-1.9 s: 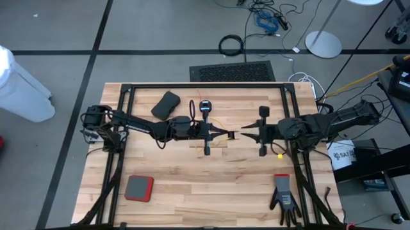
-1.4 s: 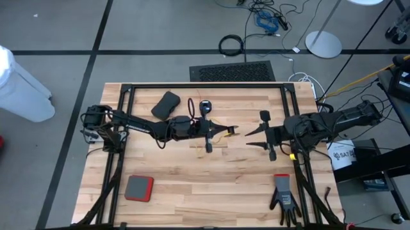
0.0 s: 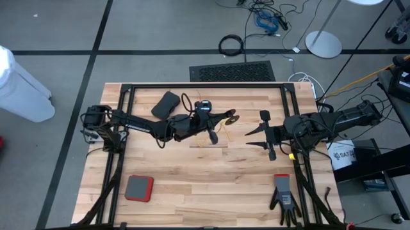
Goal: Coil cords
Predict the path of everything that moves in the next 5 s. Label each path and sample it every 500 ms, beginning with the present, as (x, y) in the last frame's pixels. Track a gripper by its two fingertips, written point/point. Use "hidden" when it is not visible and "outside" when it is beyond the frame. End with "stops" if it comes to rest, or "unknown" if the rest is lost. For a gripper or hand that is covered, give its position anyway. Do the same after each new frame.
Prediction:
black spool: (231, 117) (231, 117) (231, 117) (231, 117) (232, 120) (232, 123) (231, 127) (230, 126) (229, 117) (227, 114) (229, 117)
robot's left gripper: (225, 114)/(225, 114) (225, 114)/(225, 114) (225, 114)/(225, 114) (225, 115)/(225, 115) (227, 117)/(227, 117) (227, 120)/(227, 120) (226, 127)/(226, 127) (226, 120)/(226, 120) (224, 114)/(224, 114) (221, 110)/(221, 110) (222, 116)/(222, 116)
robot's right gripper: (246, 143)/(245, 136) (246, 143)/(245, 136) (246, 143)/(245, 136) (246, 143)/(245, 136) (246, 143)/(245, 136) (246, 143)/(245, 136) (244, 142)/(243, 135) (241, 143)/(240, 136) (221, 146)/(221, 140) (219, 137)/(220, 131) (212, 136)/(212, 130)

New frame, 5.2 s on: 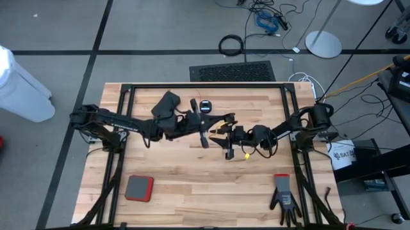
black spool: (229, 119) (223, 119) (217, 119) (213, 117) (215, 111) (216, 106) (216, 109) stops
yellow cord: (219, 126) (217, 124) (215, 123) (214, 121) (214, 118) (215, 115) (215, 116) (216, 117) (217, 116) (219, 118) (223, 121)
robot's left gripper: (223, 118)/(223, 118) (215, 123)/(215, 123) (210, 120)/(210, 120) (209, 114)/(209, 114) (208, 106)/(208, 106) (212, 105)/(212, 105) (213, 108)/(213, 108) stops
robot's right gripper: (210, 136)/(210, 131) (216, 126)/(216, 126) (221, 123)/(221, 123) (217, 121)/(217, 121) (217, 122)/(217, 121) (217, 124)/(218, 123) (219, 118)/(222, 114) (215, 112)/(218, 108) (217, 111)/(217, 111) (228, 116)/(228, 116) (237, 120)/(237, 120)

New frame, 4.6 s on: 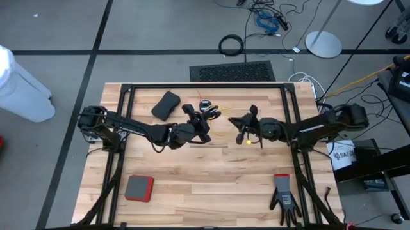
black spool: (213, 112) (215, 111) (213, 112) (217, 108) (221, 106) (225, 105) (228, 106) (219, 113) (215, 116) (215, 110) (217, 104)
yellow cord: (220, 119) (224, 121) (228, 119) (226, 119) (225, 118) (224, 116) (224, 116) (223, 120) (222, 120) (219, 115) (217, 109)
robot's left gripper: (210, 111)/(210, 111) (212, 109)/(212, 109) (209, 110)/(209, 110) (214, 105)/(214, 105) (217, 102)/(217, 102) (221, 103)/(221, 103) (223, 103)/(223, 103) (215, 111)/(215, 111) (211, 112)/(211, 112) (210, 106)/(210, 106) (210, 99)/(210, 99)
robot's right gripper: (229, 119)/(229, 119) (238, 119)/(238, 119) (243, 117)/(243, 117) (235, 123)/(235, 123) (219, 126)/(219, 126) (217, 123)/(217, 123) (218, 123)/(218, 123) (225, 121)/(225, 121) (225, 119)/(225, 119) (220, 116)/(220, 115) (216, 115)/(216, 114)

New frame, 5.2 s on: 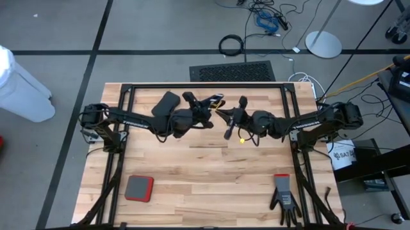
black spool: (218, 102) (220, 98) (223, 94) (224, 96) (225, 96) (226, 102) (220, 105) (213, 125) (208, 128) (208, 116) (212, 108)
yellow cord: (217, 107) (219, 103) (222, 100) (224, 100) (224, 101) (225, 106) (222, 111) (219, 125) (216, 129) (217, 119) (217, 113)
robot's left gripper: (211, 96)/(211, 96) (215, 90)/(215, 90) (219, 93)/(219, 93) (222, 94)/(222, 94) (223, 95)/(223, 95) (223, 101)/(223, 101) (217, 106)/(217, 106) (209, 124)/(209, 124) (202, 125)/(202, 125) (204, 112)/(204, 112) (208, 103)/(208, 103)
robot's right gripper: (215, 112)/(216, 111) (217, 105)/(217, 105) (217, 105)/(217, 104) (217, 105)/(218, 104) (217, 106)/(217, 105) (217, 110)/(218, 109) (219, 114)/(219, 114) (222, 123)/(222, 122) (225, 129)/(225, 128) (224, 123)/(224, 122) (219, 118)/(219, 117)

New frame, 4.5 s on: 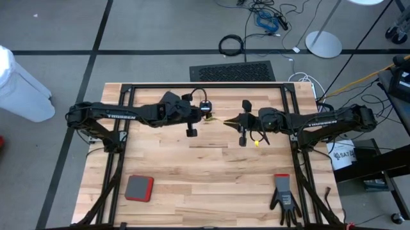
black spool: (208, 116) (212, 108) (214, 102) (213, 97) (212, 93) (212, 92) (212, 92) (214, 94) (217, 96) (219, 98) (223, 100)
yellow cord: (217, 119) (217, 113) (217, 108) (217, 104) (217, 100) (218, 100) (219, 100) (219, 101) (218, 103) (218, 105) (221, 106)
robot's left gripper: (204, 112)/(204, 112) (208, 103)/(208, 103) (210, 98)/(210, 98) (211, 95)/(211, 95) (208, 92)/(208, 92) (208, 90)/(208, 90) (208, 90)/(208, 90) (208, 91)/(208, 91) (213, 95)/(213, 95) (218, 102)/(218, 102) (221, 106)/(221, 106)
robot's right gripper: (224, 123)/(224, 122) (219, 118)/(219, 117) (213, 116)/(213, 116) (215, 113)/(215, 112) (220, 112)/(220, 111) (228, 111)/(228, 111) (229, 114)/(229, 114) (225, 114)/(225, 114) (216, 118)/(216, 118) (220, 116)/(220, 116) (219, 115)/(219, 115)

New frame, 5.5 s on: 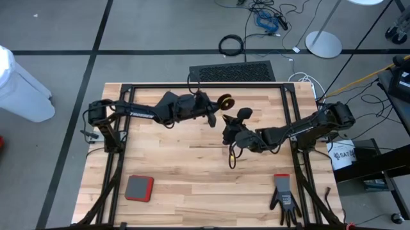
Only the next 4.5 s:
black spool: (226, 102) (227, 105) (221, 122) (217, 121) (213, 107) (213, 101) (213, 101) (214, 97) (217, 93) (219, 89)
yellow cord: (225, 108) (228, 110) (225, 122) (221, 122) (218, 112) (214, 107) (213, 107) (212, 106) stops
robot's left gripper: (224, 104)/(224, 104) (226, 108)/(226, 108) (217, 123)/(217, 123) (211, 119)/(211, 119) (208, 104)/(208, 104) (206, 98)/(206, 98) (206, 98)/(206, 98) (207, 95)/(207, 95) (212, 92)/(212, 92) (216, 88)/(216, 88)
robot's right gripper: (224, 115)/(224, 115) (230, 117)/(230, 117) (234, 120)/(234, 120) (229, 120)/(229, 120) (223, 116)/(223, 116) (214, 118)/(214, 118) (208, 118)/(208, 118) (205, 121)/(205, 121) (199, 132)/(199, 132) (198, 136)/(198, 136)

